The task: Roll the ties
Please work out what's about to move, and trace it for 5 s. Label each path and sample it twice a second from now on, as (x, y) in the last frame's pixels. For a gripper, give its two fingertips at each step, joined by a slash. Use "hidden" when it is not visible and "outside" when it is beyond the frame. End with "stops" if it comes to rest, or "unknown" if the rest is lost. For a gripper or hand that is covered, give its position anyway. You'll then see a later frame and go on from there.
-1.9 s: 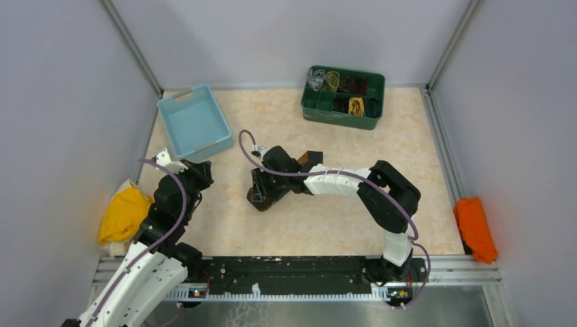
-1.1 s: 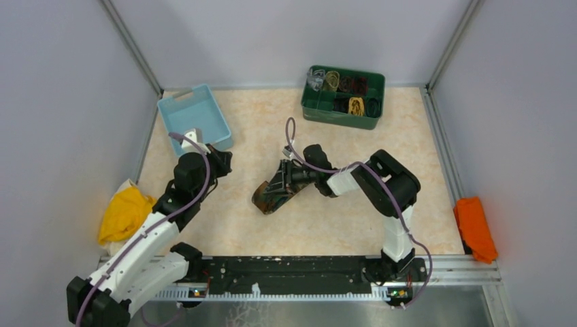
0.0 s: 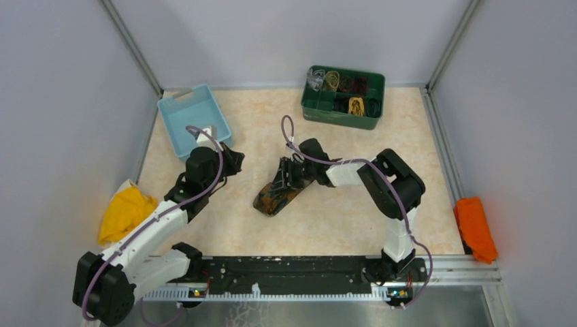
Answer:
brown patterned tie: (283, 191) (288, 194) (289, 194) (289, 196) (289, 198) (291, 197) (293, 196) (296, 196) (296, 196) (300, 195) (287, 194)
robot's left gripper: (243, 154)/(243, 154) (249, 159)/(249, 159) (264, 171)/(264, 171) (281, 184)/(281, 184) (284, 191)/(284, 191) (285, 189)/(285, 189) (248, 162)/(248, 162) (181, 164)/(181, 164) (180, 168)/(180, 168) (184, 164)/(184, 164) (184, 162)/(184, 162)
robot's right gripper: (269, 190)/(277, 191) (279, 194)/(289, 193) (294, 191)/(298, 190) (304, 215)/(304, 215) (290, 211)/(291, 211) (289, 210)/(290, 210) (295, 203)/(302, 199) (269, 210)/(284, 194) (263, 217)/(278, 198) (271, 207)/(281, 198) (262, 199)/(269, 193)

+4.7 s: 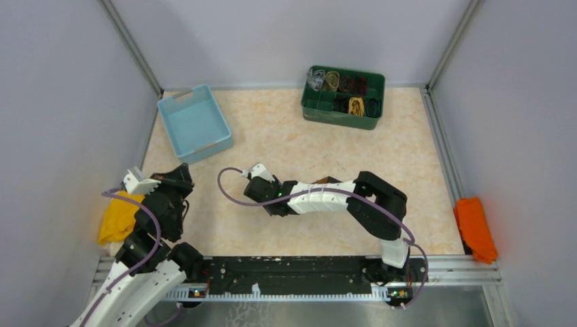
brown patterned tie: (302, 194) (280, 193) (270, 201) (269, 205) (270, 205) (271, 206) (273, 205) (276, 204) stops
robot's left gripper: (185, 164)/(185, 164) (184, 162)/(184, 162) (194, 159)/(194, 159) (210, 155)/(210, 155) (220, 150)/(220, 150) (224, 148)/(224, 148) (229, 148)/(229, 148) (246, 151)/(246, 151) (271, 161)/(271, 161) (291, 206)/(291, 206) (281, 217)/(281, 217)
robot's right gripper: (273, 203)/(282, 196) (246, 194)/(253, 189) (247, 212)/(253, 208) (251, 206)/(255, 206) (266, 203)/(267, 206) (270, 200)/(274, 204) (275, 196)/(285, 197) (286, 195)/(296, 193) (289, 189)/(299, 186) (296, 153)/(297, 153) (282, 170)/(283, 170)

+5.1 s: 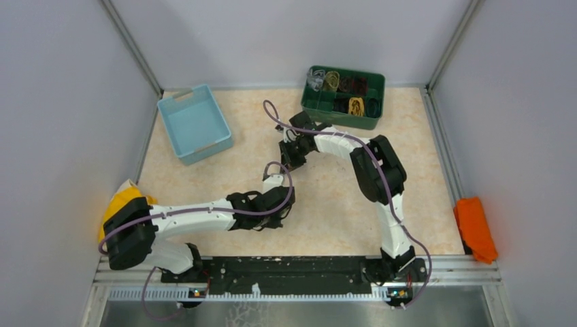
robot's left gripper: (279, 220)/(279, 220) (270, 226)/(270, 226) (262, 212)/(262, 212) (256, 198)/(256, 198) (274, 188)/(274, 188) (274, 207)/(274, 207) (268, 215)/(268, 215) (266, 217)/(266, 217) (266, 217)/(266, 217) (265, 217)/(265, 217) (257, 211)/(257, 211)
robot's right gripper: (280, 174)/(281, 174) (274, 186)/(274, 186) (288, 203)/(288, 203) (294, 203)/(295, 203) (299, 197)/(307, 196) (287, 187)/(297, 186) (282, 188)/(292, 187) (275, 188)/(283, 189) (267, 208)/(276, 206) (264, 210)/(273, 206) (267, 207)/(269, 207)

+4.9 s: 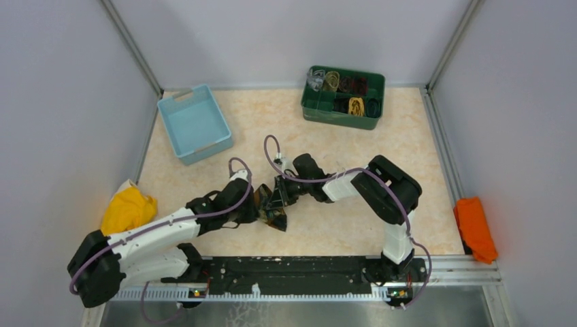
brown patterned tie: (271, 208) (270, 208) (270, 208) (270, 209) (269, 210) (269, 212) (270, 212) (269, 212) (269, 202) (283, 162) (309, 111)
robot's left gripper: (259, 214)/(259, 214) (247, 218)/(247, 218) (245, 213)/(245, 213) (252, 203)/(252, 203) (255, 201)/(255, 201) (262, 201)/(262, 201) (269, 198)/(269, 198) (259, 199)/(259, 199) (243, 198)/(243, 198) (269, 156)/(269, 156) (301, 103)/(301, 103)
robot's right gripper: (267, 207)/(268, 207) (267, 207)/(269, 207) (266, 208)/(270, 207) (263, 209)/(269, 207) (260, 210)/(266, 207) (260, 210)/(265, 208) (264, 208)/(268, 208) (262, 209)/(265, 208) (262, 205)/(266, 204) (277, 162)/(281, 161) (304, 100)/(309, 100)

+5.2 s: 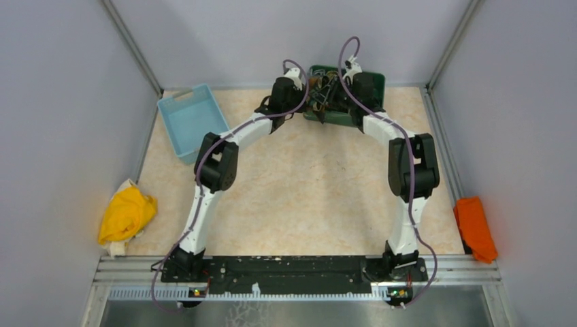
brown patterned tie: (319, 96) (325, 90) (328, 94) (330, 99) (326, 113) (323, 121) (321, 126) (321, 127) (321, 127) (317, 135) (311, 141)
green compartment bin: (343, 97) (343, 97) (337, 109) (330, 119) (329, 121) (329, 122) (329, 122) (330, 123) stops
robot's left gripper: (308, 101)/(308, 101) (311, 96)/(311, 96) (321, 116)/(321, 116) (326, 141)/(326, 141) (310, 134)/(310, 134) (286, 126)/(286, 126) (293, 124)/(293, 124) (303, 124)/(303, 124) (301, 138)/(301, 138) stops
robot's right gripper: (313, 96)/(317, 97) (323, 88)/(326, 88) (325, 90)/(328, 91) (326, 105)/(328, 106) (322, 115)/(325, 116) (320, 130)/(323, 131) (324, 131)/(327, 132) (323, 131)/(325, 131) (322, 130)/(324, 131) (315, 136)/(317, 137) (308, 147)/(311, 147)

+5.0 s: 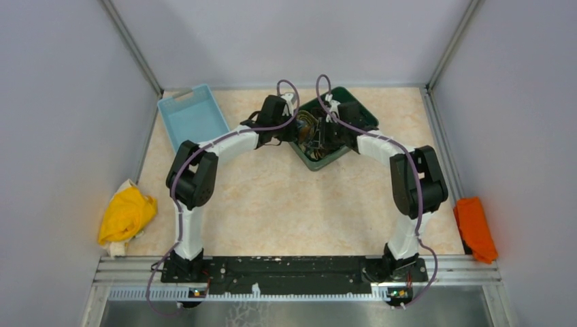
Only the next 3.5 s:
robot's left gripper: (300, 136)/(300, 136) (288, 133)/(288, 133) (289, 131)/(289, 131) (282, 129)/(282, 129) (282, 129)/(282, 129) (281, 129)/(281, 129) (278, 127)/(278, 127) (274, 117)/(274, 117)
robot's right gripper: (308, 146)/(311, 146) (307, 154)/(310, 154) (309, 160)/(311, 159) (306, 163)/(308, 162) (298, 162)/(310, 157) (297, 153)/(312, 147) (310, 121)/(331, 116) (330, 113)/(352, 112)

